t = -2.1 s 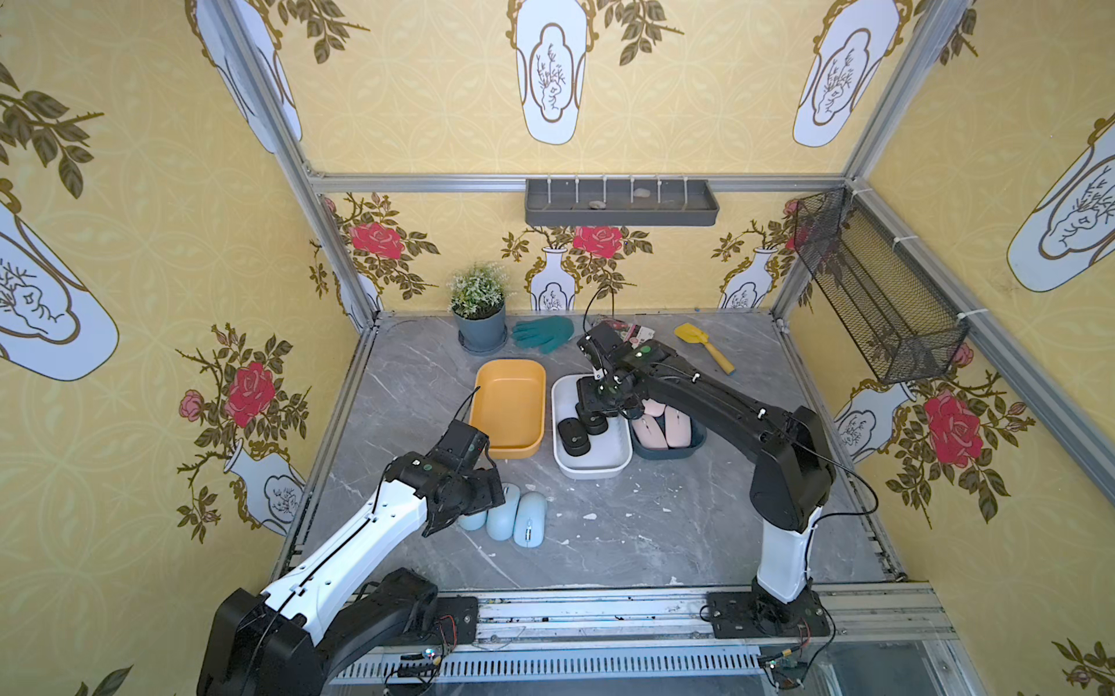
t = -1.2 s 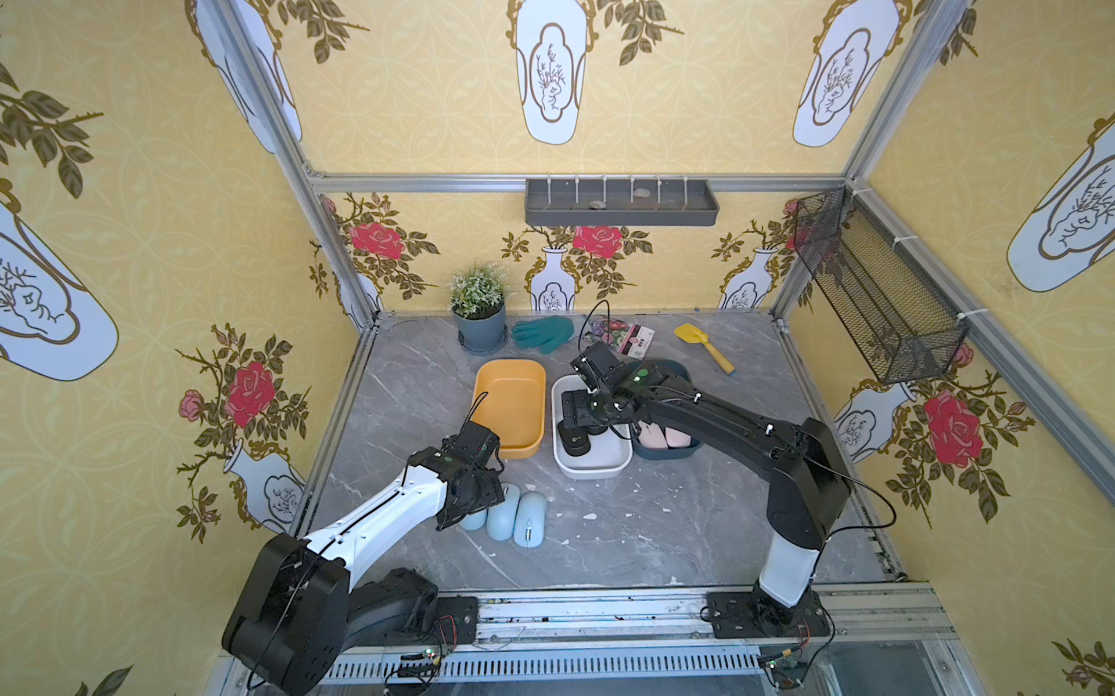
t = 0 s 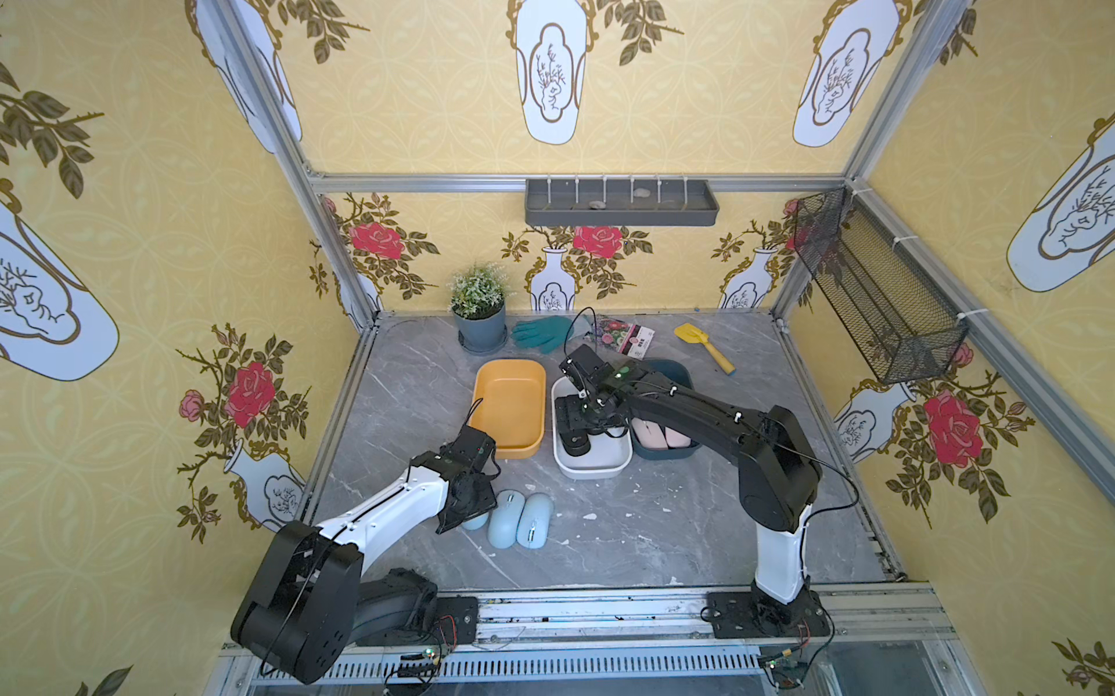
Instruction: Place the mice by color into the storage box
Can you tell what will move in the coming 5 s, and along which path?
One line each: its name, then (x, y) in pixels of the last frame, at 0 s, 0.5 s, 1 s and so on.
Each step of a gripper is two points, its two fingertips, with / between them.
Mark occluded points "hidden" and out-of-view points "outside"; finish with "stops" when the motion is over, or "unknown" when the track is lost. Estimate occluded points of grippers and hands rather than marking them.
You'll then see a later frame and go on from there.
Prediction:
light blue mouse: (476, 505) (476, 492) (476, 492) (476, 492) (476, 492) (472, 482) (472, 452) (490, 400) (510, 393) stops
robot's left gripper: (459, 516)/(487, 504) (454, 487)/(483, 474) (453, 467)/(487, 454) (456, 501)/(491, 487) (457, 500)/(488, 486) (459, 492)/(484, 480) (448, 455)/(477, 442) (474, 405)/(501, 395) (503, 382)/(527, 375) (486, 396)/(525, 388) (480, 468)/(520, 462)
robot's right gripper: (560, 422)/(599, 418) (561, 420)/(601, 417) (578, 403)/(618, 403) (579, 407)/(619, 406) (577, 411)/(617, 410) (576, 413)/(615, 411) (578, 404)/(617, 403) (601, 382)/(640, 386) (605, 387)/(644, 390) stops

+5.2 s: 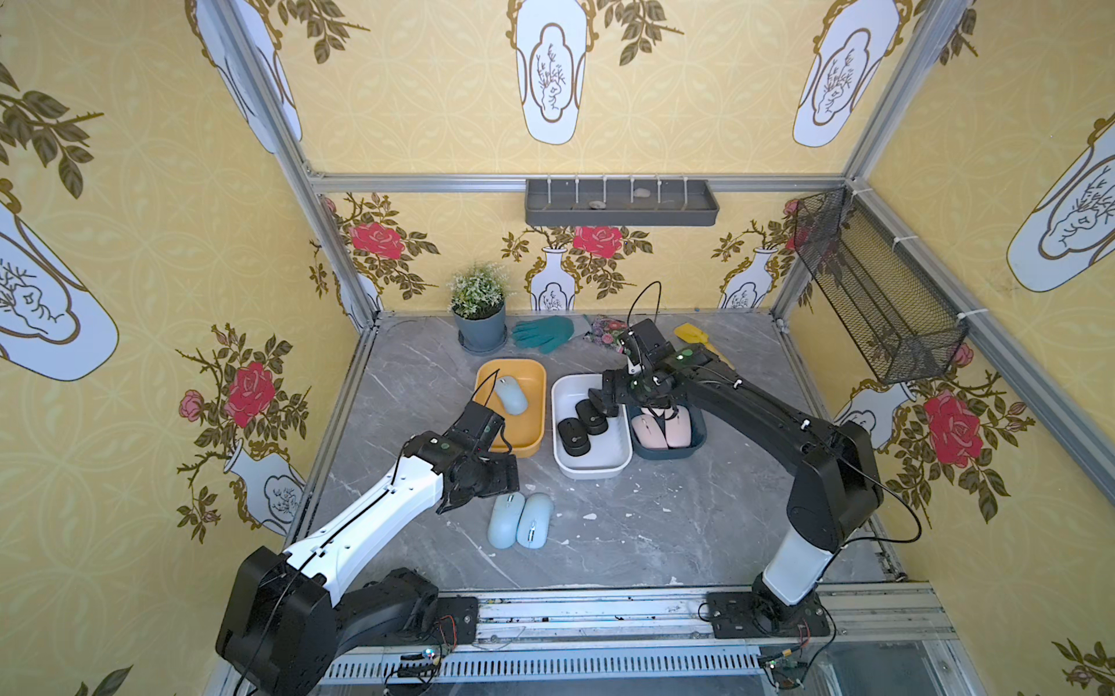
light blue mouse: (505, 519) (505, 519) (502, 520) (500, 518) (502, 506) (507, 463) (504, 407) (507, 398) (504, 404) (498, 422) hidden
robot's left gripper: (476, 490)/(516, 482) (482, 524)/(522, 516) (484, 528)/(521, 520) (486, 528)/(512, 522) (488, 518)/(515, 512) (495, 464)/(523, 459) (494, 407)/(520, 404) (495, 400)/(519, 396) (492, 401)/(518, 397) (488, 379)/(518, 373) (483, 407)/(521, 403)

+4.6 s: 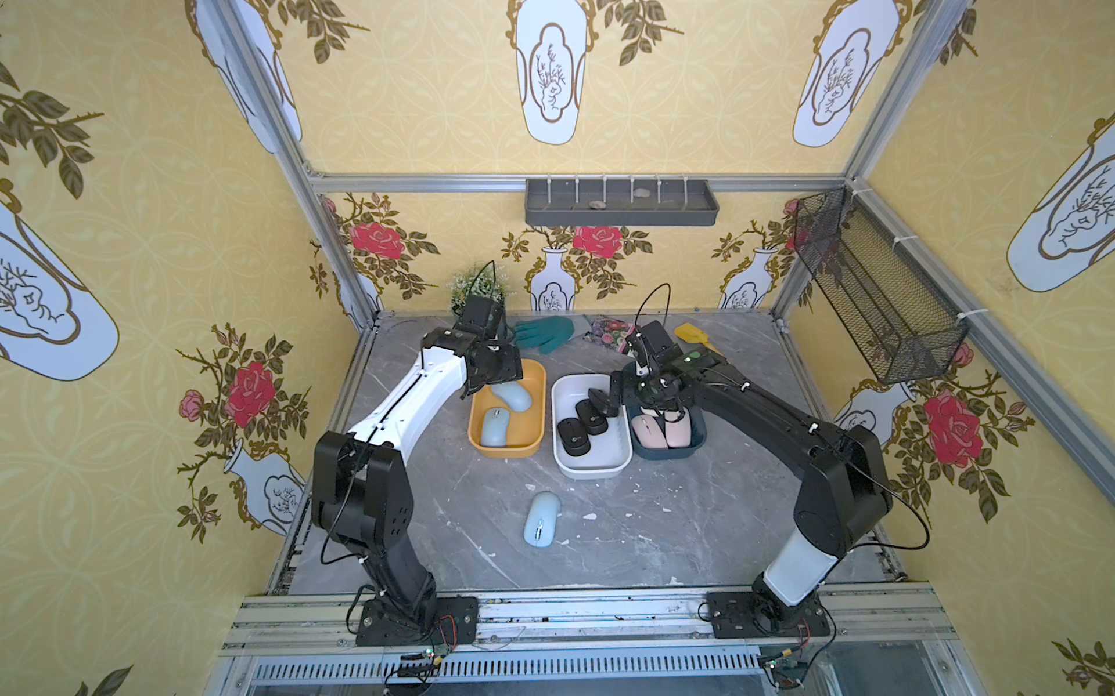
light blue mouse: (540, 519) (540, 519) (540, 519) (540, 519) (540, 519) (538, 517) (540, 507) (535, 473) (524, 420) (517, 403) (518, 414)
robot's left gripper: (488, 376)/(519, 370) (484, 436)/(523, 432) (513, 525)/(553, 526) (523, 522)/(562, 524) (524, 521)/(557, 522) (528, 518)/(551, 520) (527, 515)/(553, 516) (531, 469)/(559, 470) (509, 408)/(535, 406) (503, 398)/(526, 396) (510, 417)/(532, 415)
robot's right gripper: (611, 395)/(650, 399) (610, 391)/(649, 394) (607, 390)/(647, 393) (607, 393)/(647, 396) (610, 399)/(650, 402) (609, 400)/(649, 403) (610, 402)/(650, 404) (611, 394)/(651, 398) (632, 386)/(672, 392) (641, 389)/(681, 396) (639, 391)/(679, 398)

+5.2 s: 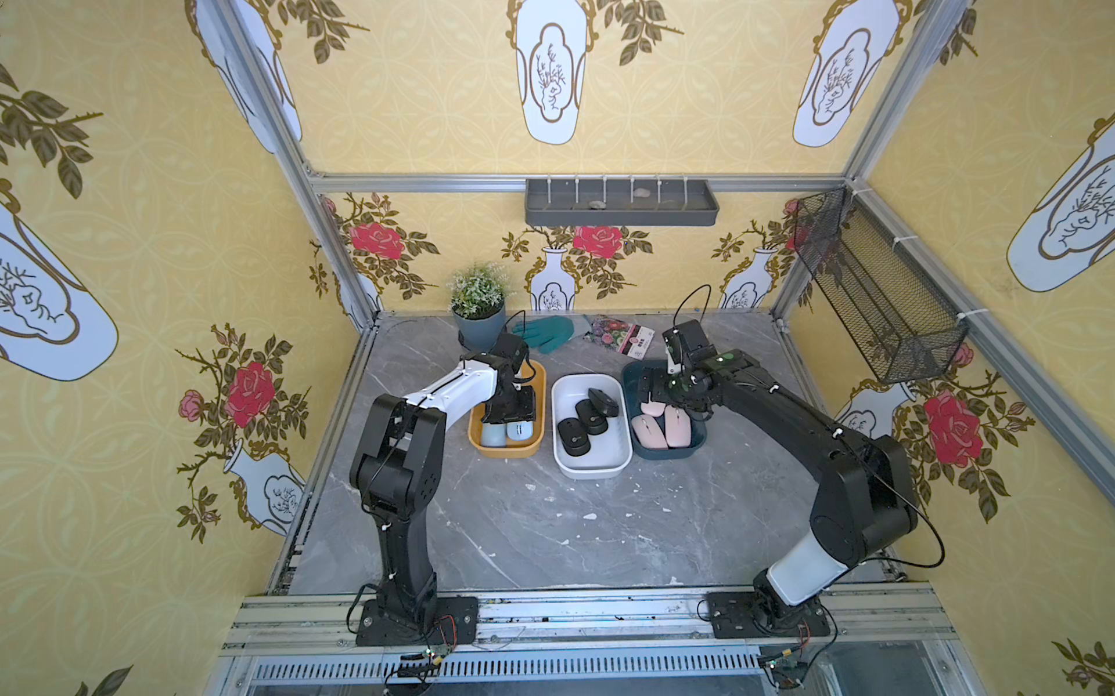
robot's left gripper: (511, 420)/(533, 417) (508, 411)/(534, 408) (497, 397)/(528, 394) (446, 386)/(495, 385) (399, 413)/(448, 410) stops
robot's right gripper: (639, 392)/(679, 399) (640, 391)/(679, 398) (647, 375)/(688, 382) (687, 363)/(733, 368) (718, 382)/(762, 392) (746, 397)/(789, 413) (753, 401)/(799, 416) (742, 422)/(784, 435) (739, 419)/(780, 431) stops

